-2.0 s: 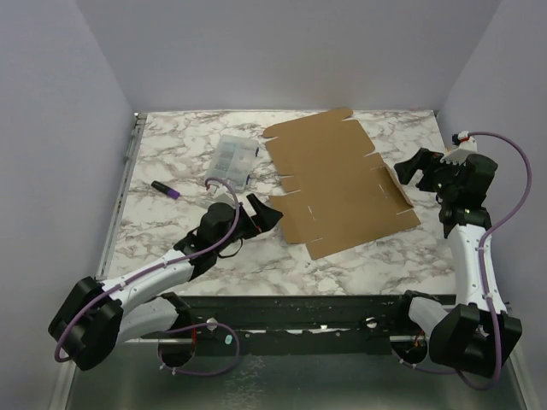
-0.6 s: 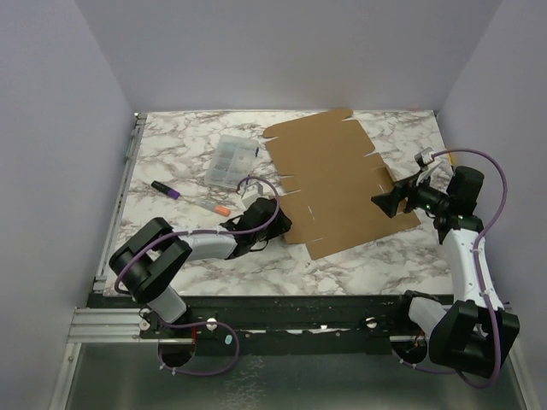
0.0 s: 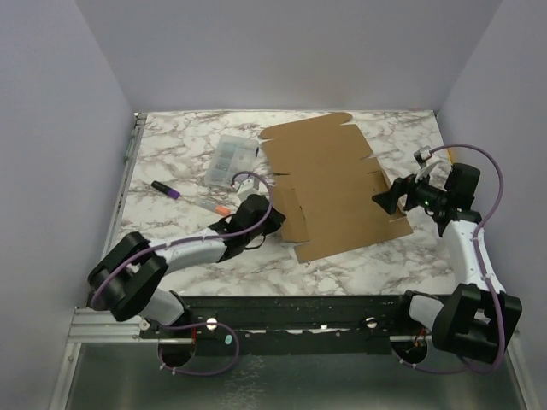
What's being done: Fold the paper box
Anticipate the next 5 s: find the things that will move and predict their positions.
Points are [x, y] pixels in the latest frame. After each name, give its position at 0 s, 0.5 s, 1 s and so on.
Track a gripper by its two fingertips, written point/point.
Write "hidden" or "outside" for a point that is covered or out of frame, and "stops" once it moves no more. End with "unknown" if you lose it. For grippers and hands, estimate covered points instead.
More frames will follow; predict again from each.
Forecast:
brown cardboard box blank: [331, 187] [326, 200] [327, 202] [330, 203] [336, 199] [344, 187] [343, 188] [341, 189] [337, 192] [319, 201] [301, 210]
robot's left gripper: [283, 216]/[283, 216] [270, 225]/[270, 225] [272, 228]/[272, 228] [272, 229]/[274, 229] [244, 216]/[267, 208] [262, 199]/[281, 190] [267, 198]/[280, 184] [273, 188]/[279, 176] [275, 171]/[275, 170] [273, 148]/[273, 148] [249, 203]/[249, 203]
robot's right gripper: [374, 196]/[394, 185] [365, 206]/[388, 198] [380, 208]/[396, 204] [394, 205]/[395, 204] [402, 185]/[403, 185] [409, 159]/[409, 159] [407, 159]/[407, 159] [404, 162]/[404, 161] [405, 168]/[405, 168] [400, 168]/[400, 168] [372, 181]/[373, 181]

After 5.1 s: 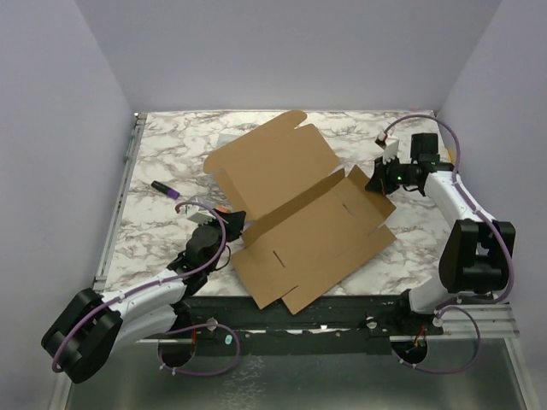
brown cardboard box blank: [297, 212] [296, 219] [295, 225] [295, 225] [295, 225] [297, 224] [304, 220] [300, 209] [298, 205] stops
robot's left gripper: [244, 211]/[244, 211] [239, 222]/[244, 220] [237, 220]/[251, 215] [236, 253]/[261, 248] [238, 275]/[257, 266] [251, 277]/[255, 274] [263, 263]/[263, 263] [261, 250]/[261, 250] [263, 246]/[263, 246] [262, 250]/[262, 250] [261, 258]/[261, 258]
robot's right gripper: [367, 187]/[368, 187] [361, 192]/[362, 192] [360, 194]/[370, 188] [352, 224]/[358, 201] [349, 238]/[351, 213] [351, 244]/[350, 216] [357, 261]/[350, 231] [361, 279]/[352, 247] [358, 266]/[351, 237] [356, 261]/[351, 242] [355, 251]/[353, 242]

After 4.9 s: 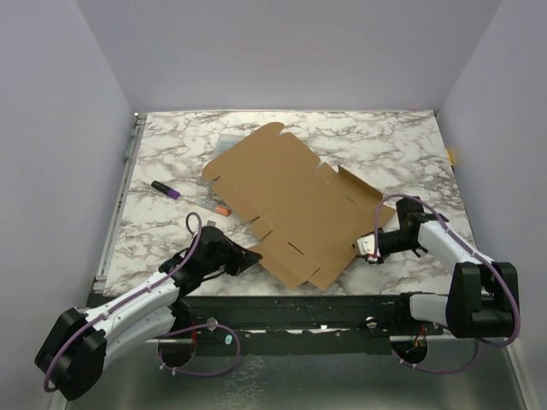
brown cardboard box blank: [296, 206] [295, 207] [296, 206] [297, 202] [303, 193] [309, 193] [310, 194] [310, 197] [307, 200] [305, 202] [304, 203]
robot's left gripper: [261, 257]/[261, 257] [261, 265]/[261, 265] [260, 264]/[262, 263] [242, 241]/[265, 238] [296, 242]/[314, 263] [315, 240]/[327, 262] [325, 256]/[325, 256] [322, 258]/[322, 258] [317, 264]/[317, 264] stops
robot's right gripper: [356, 254]/[353, 245] [351, 248]/[348, 239] [347, 250]/[344, 244] [346, 252]/[345, 248] [344, 246]/[343, 244] [345, 250]/[344, 248] [346, 252]/[344, 244] [359, 228]/[361, 224] [373, 219]/[376, 216] [379, 215]/[387, 210] [385, 214]/[394, 209]

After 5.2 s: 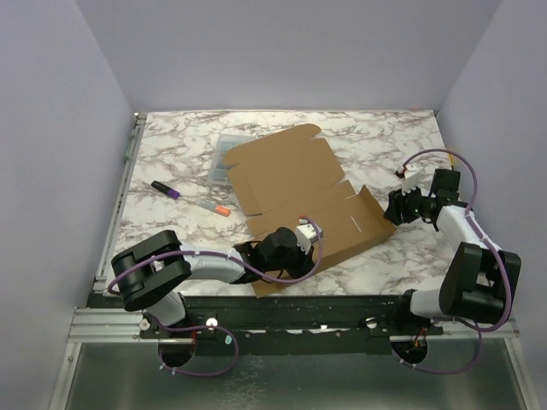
brown cardboard box blank: [303, 204] [299, 207] [299, 207] [299, 207] [298, 208] [297, 209] [296, 210] stops
robot's right gripper: [385, 215]/[396, 209] [386, 219]/[397, 214] [382, 231]/[388, 223] [377, 248]/[385, 235] [373, 247]/[382, 232] [373, 249]/[380, 230] [373, 246]/[381, 227] [372, 247]/[376, 225] [371, 247]/[371, 224] [370, 243]/[368, 225] [369, 233]/[369, 232]

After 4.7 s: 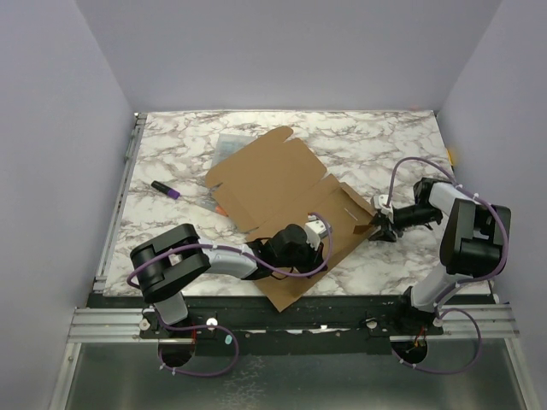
brown cardboard box blank: [290, 213] [294, 210] [297, 208] stops
robot's right gripper: [369, 239]/[367, 228] [370, 240]/[368, 227] [371, 220]/[373, 202] [359, 237]/[362, 223] [364, 232]/[366, 225] [369, 227]/[369, 227] [368, 227]/[370, 224] [361, 207]/[368, 199] [368, 192]/[377, 187] [355, 162]/[362, 159] [336, 160]/[342, 161]

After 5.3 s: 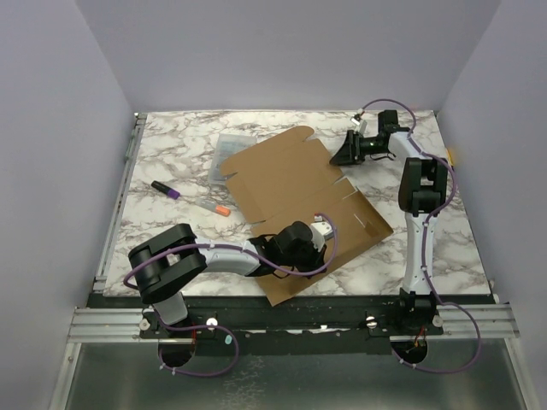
brown cardboard box blank: [301, 208] [301, 208] [301, 208] [301, 208] [304, 214] [304, 215] [304, 215] [304, 215] [308, 213] [312, 216] [315, 220]
robot's left gripper: [326, 270]/[326, 270] [325, 270]/[325, 270] [325, 269]/[325, 269] [322, 269]/[324, 272] [313, 255]/[328, 268] [255, 224]/[279, 228] [229, 217]/[252, 211] [238, 212]/[254, 207] [252, 203]/[253, 203] [256, 197]/[257, 197] [261, 205]/[261, 205]
robot's right gripper: [330, 162]/[335, 164] [330, 164]/[334, 166] [330, 164]/[334, 166] [330, 165]/[335, 167] [332, 162]/[337, 164] [340, 162]/[346, 161] [354, 192]/[365, 186] [362, 209]/[374, 203] [371, 205]/[376, 202] [378, 182]/[379, 181] [363, 188]/[375, 181]

